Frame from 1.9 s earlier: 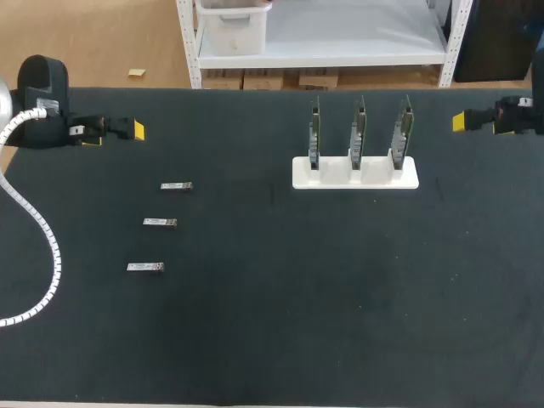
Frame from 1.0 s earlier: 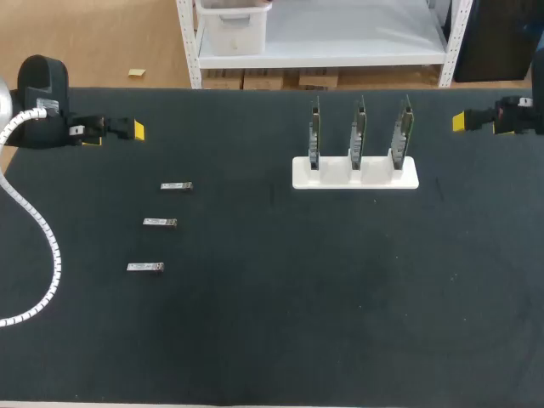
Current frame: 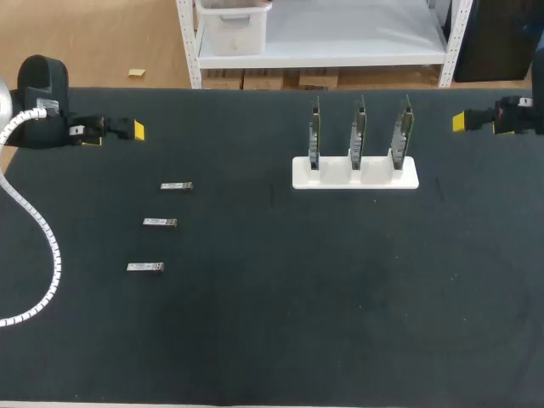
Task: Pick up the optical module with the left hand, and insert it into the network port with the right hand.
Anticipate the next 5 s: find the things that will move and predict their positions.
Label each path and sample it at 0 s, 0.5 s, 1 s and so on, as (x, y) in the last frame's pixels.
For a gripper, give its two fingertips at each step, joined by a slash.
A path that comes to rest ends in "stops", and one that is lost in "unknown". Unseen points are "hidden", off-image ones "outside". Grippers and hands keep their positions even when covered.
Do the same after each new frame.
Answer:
robot's left gripper: (100, 140)/(139, 135) (99, 138)/(139, 138) (102, 120)/(132, 140) (124, 118)/(137, 154) (145, 146)/(152, 185) (156, 164)/(159, 204) (164, 174)/(165, 213) (168, 176)/(166, 214) (167, 176)/(166, 214) (169, 175)/(168, 212) (170, 190)/(169, 201)

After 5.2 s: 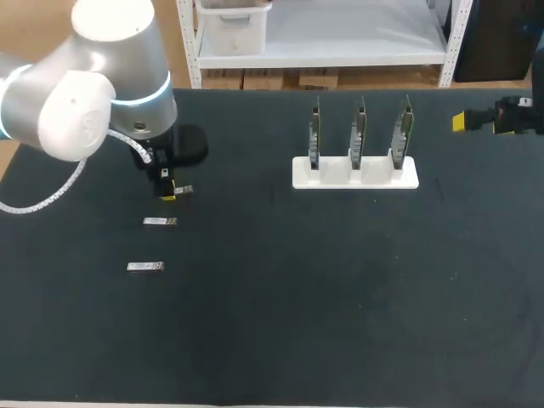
silver optical module: (178, 190) (177, 132) (189, 67) (238, 31) (291, 33) (313, 44) (320, 52) (325, 60) (323, 70) (322, 78) (322, 81)
robot's left gripper: (170, 192)/(170, 197) (170, 140)/(173, 145) (179, 68)/(183, 72) (231, 38)/(235, 41) (302, 39)/(304, 45) (317, 49)/(318, 54) (334, 61)/(335, 66) (323, 67)/(324, 71) (321, 80)/(322, 84) (322, 88)/(323, 92) (320, 92)/(321, 96)

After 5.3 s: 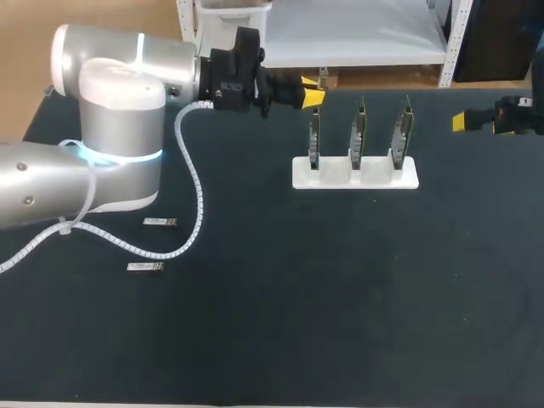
robot's right gripper: (457, 126)/(494, 129) (469, 111)/(504, 97) (453, 86)/(478, 56) (429, 77)/(436, 39) (407, 80)/(402, 47) (389, 81)/(378, 52) (361, 84)/(352, 55) (343, 85)/(333, 56) (332, 86)/(321, 57) (327, 86)/(317, 59) (324, 87)/(315, 60)

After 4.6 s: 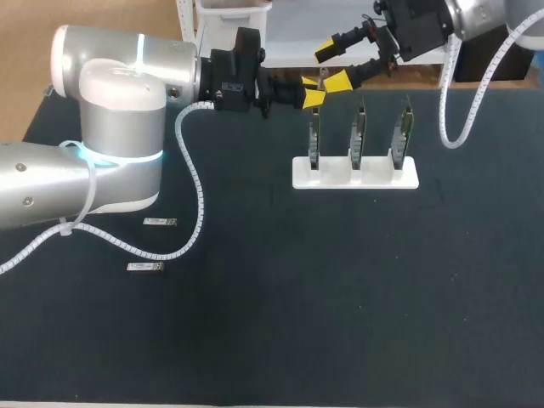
robot's left gripper: (321, 92)/(322, 96) (321, 92)/(322, 96) (321, 92)/(322, 96) (321, 93)/(323, 97) (318, 83)/(325, 106) (313, 83)/(321, 115) (298, 89)/(303, 119) (293, 91)/(296, 122) (296, 95)/(299, 126) (299, 101)/(302, 133) (303, 108)/(304, 139)
robot's right gripper: (325, 85)/(316, 58) (324, 86)/(315, 60) (323, 79)/(320, 70) (324, 77)/(322, 73) (327, 76)/(325, 72) (327, 76)/(326, 72) (327, 77)/(326, 73) (327, 79)/(326, 74) (327, 79)/(326, 74) (329, 80)/(328, 75) (331, 81)/(330, 76)

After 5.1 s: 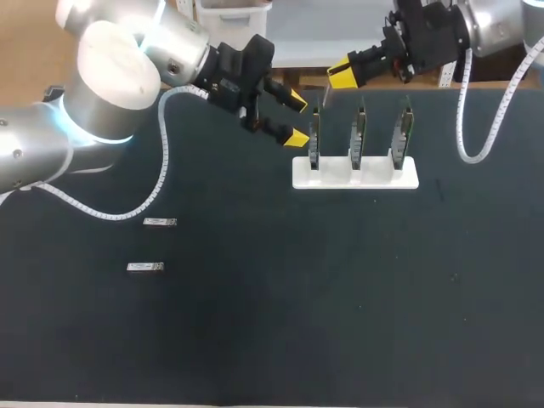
silver optical module: (329, 90) (330, 91) (331, 91) (331, 91) (329, 87) (325, 88) (320, 88) (318, 91) (317, 93) stops
robot's right gripper: (331, 81)/(330, 76) (333, 81)/(332, 77) (333, 82)/(333, 77) (334, 81)/(333, 77) (334, 76)/(333, 71) (329, 77)/(328, 72) (322, 79)/(321, 74) (319, 83)/(318, 78) (319, 84)/(318, 79) (319, 86)/(318, 81) (316, 89)/(315, 84)

